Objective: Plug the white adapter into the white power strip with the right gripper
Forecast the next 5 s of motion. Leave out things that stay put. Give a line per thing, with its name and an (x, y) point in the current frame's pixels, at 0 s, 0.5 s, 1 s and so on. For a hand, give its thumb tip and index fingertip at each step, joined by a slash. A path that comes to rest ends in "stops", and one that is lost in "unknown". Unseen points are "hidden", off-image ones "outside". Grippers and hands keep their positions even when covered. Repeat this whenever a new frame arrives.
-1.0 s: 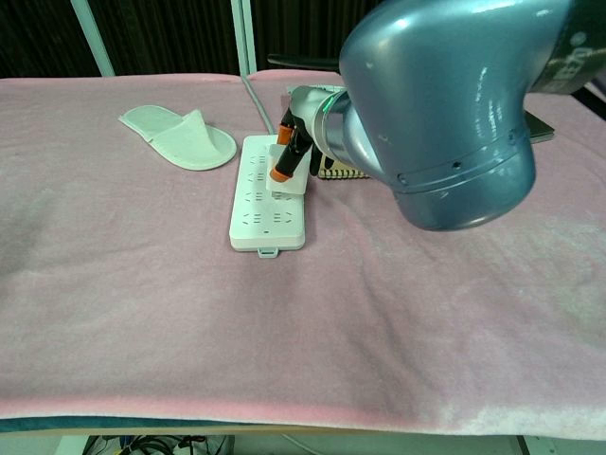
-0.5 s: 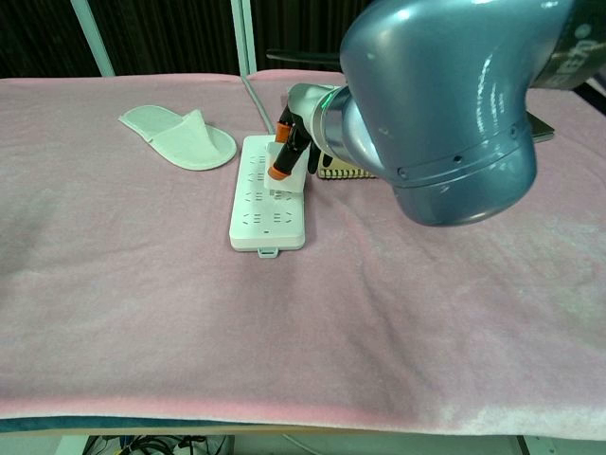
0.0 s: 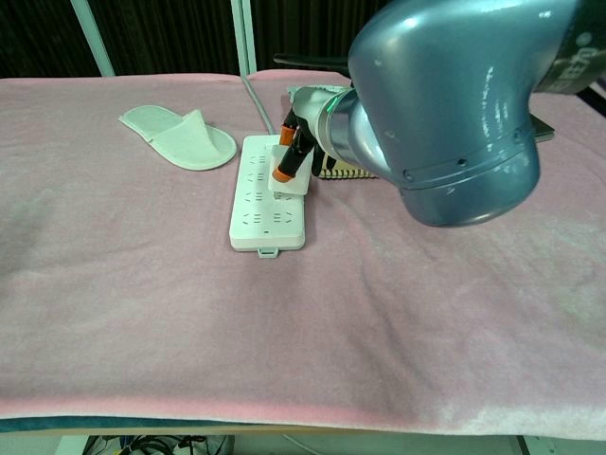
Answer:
white adapter: (290, 171) (291, 173) (285, 176) (274, 176) (271, 180) stops
white power strip: (269, 193) (268, 194) (261, 196) (253, 197) stops
robot hand: (279, 177)/(285, 145) (279, 180)/(285, 148) (274, 184)/(278, 151) (264, 187)/(264, 153) (262, 192)/(259, 157) (260, 193)/(258, 158) (265, 200)/(263, 161) (264, 204)/(261, 163) (263, 206)/(259, 164) (269, 216)/(258, 148) (390, 138)/(381, 61)

